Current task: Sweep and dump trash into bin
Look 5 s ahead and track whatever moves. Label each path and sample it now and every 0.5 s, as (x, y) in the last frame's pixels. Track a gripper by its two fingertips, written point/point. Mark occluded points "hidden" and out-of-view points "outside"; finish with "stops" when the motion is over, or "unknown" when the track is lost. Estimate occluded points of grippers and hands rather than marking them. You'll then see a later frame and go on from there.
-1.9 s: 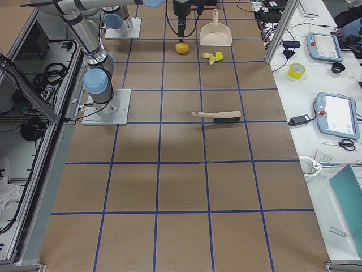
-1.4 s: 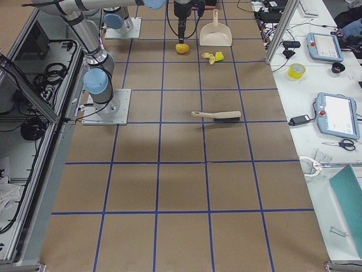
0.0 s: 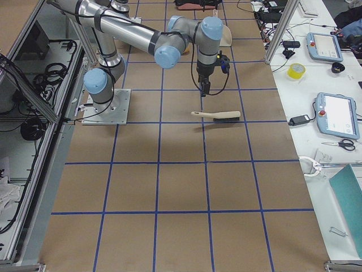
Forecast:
beige hand brush: (218, 116) (218, 116) (218, 116) (218, 116) (218, 116) (218, 116) (219, 115) (220, 105) (221, 95) (217, 84) (212, 74)
robot's left gripper: (217, 12)/(206, 13) (224, 16)/(212, 17) (221, 22)/(210, 22) (218, 25)/(207, 25) (216, 27)/(209, 27) (213, 27)/(212, 27) stops
robot's right gripper: (201, 87)/(204, 100) (202, 101)/(205, 115) (202, 108)/(204, 121) (201, 111)/(203, 123) (201, 112)/(202, 122) (201, 113)/(203, 122) (201, 115)/(202, 119) (204, 111)/(204, 115) (205, 91)/(205, 95) (200, 73)/(200, 76) (194, 64)/(194, 67)

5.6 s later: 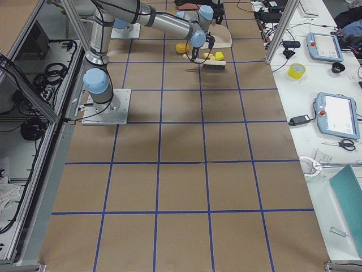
beige hand brush: (207, 62) (208, 54) (211, 46) (212, 42) (213, 39) (214, 36) (206, 41) (194, 47) (184, 50) (177, 48) (179, 43)
beige dustpan: (215, 33) (215, 33) (215, 33) (215, 33) (215, 33) (214, 33) (209, 33) (202, 32) (196, 32) (190, 33) (189, 33)
curved pastry scrap: (209, 58) (207, 53) (204, 47) (203, 44) (204, 43) (204, 41) (199, 40) (192, 39) (186, 39) (181, 40) (180, 38)
yellow sponge piece: (219, 56) (221, 51) (224, 40) hidden hidden hidden hidden hidden (201, 36) (196, 36) hidden
robot's left gripper: (212, 29)/(211, 29) (212, 30)/(211, 29) (212, 29)/(211, 29) (212, 29)/(211, 29) (213, 29)/(211, 29) (212, 29)/(211, 29) (207, 29)/(206, 29) (202, 26)/(201, 26) (194, 27)/(193, 26) (188, 28)/(187, 28) (186, 29)/(185, 28)
robot's right gripper: (193, 59)/(192, 62) (194, 50)/(194, 53) (197, 41)/(196, 43) (196, 31)/(195, 33) (197, 27)/(196, 30) (199, 28)/(198, 31) (196, 37)/(195, 40) (182, 44)/(180, 47) (168, 43)/(167, 45) (163, 43)/(162, 45) (166, 40)/(165, 42)

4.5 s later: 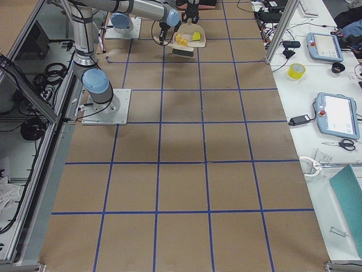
beige hand brush: (176, 48) (179, 43) (181, 38) (184, 33) (189, 34) (196, 40) (211, 57) (225, 74) (224, 88) (223, 102) (222, 109)
beige dustpan: (190, 33) (189, 33) (189, 33) (188, 33) (188, 32) (190, 28) (192, 17) (194, 7) hidden hidden hidden
round orange bun: (182, 47) (182, 44) (181, 41) (180, 39) (181, 38) (182, 37) hidden hidden hidden hidden hidden
robot's left gripper: (189, 28)/(187, 28) (186, 29)/(185, 28) (186, 28)/(185, 28) (187, 28)/(186, 28) (188, 28)/(186, 27) (189, 27)/(188, 26) (190, 24)/(189, 23) (195, 7)/(194, 7) outside outside outside
robot's right gripper: (163, 43)/(162, 45) (166, 41)/(165, 43) (171, 30)/(170, 32) (172, 28)/(170, 30) (172, 27)/(170, 29) (182, 33)/(180, 35) (198, 47)/(197, 50) (208, 70)/(207, 73) (209, 91)/(209, 94) (207, 103)/(207, 107) (205, 107)/(205, 110)

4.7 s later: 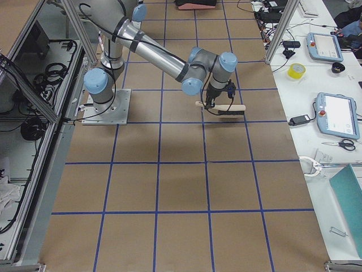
robot's left gripper: outside outside outside outside outside outside outside outside outside outside (207, 6)/(206, 6)
robot's right gripper: (206, 105)/(206, 109) (205, 107)/(205, 111) (205, 107)/(205, 111) (205, 108)/(205, 112) (205, 109)/(205, 113) (205, 108)/(205, 113) (207, 102)/(208, 115) (208, 89)/(207, 102) (209, 65)/(208, 76) (209, 48)/(209, 59) (208, 42)/(207, 53)

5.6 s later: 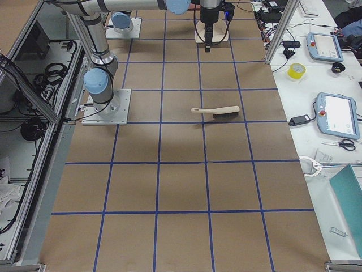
robot's left gripper: (209, 23)/(208, 23) (215, 25)/(213, 25) (214, 28)/(212, 28) (217, 24)/(211, 24) (215, 11)/(208, 12) outside outside outside stops
robot's right gripper: (208, 41)/(208, 52) (208, 42)/(208, 53) (209, 42)/(209, 53) (209, 43)/(209, 53) (209, 43)/(209, 53) (210, 41)/(210, 52) (204, 39)/(204, 50) (199, 41)/(200, 53) stops

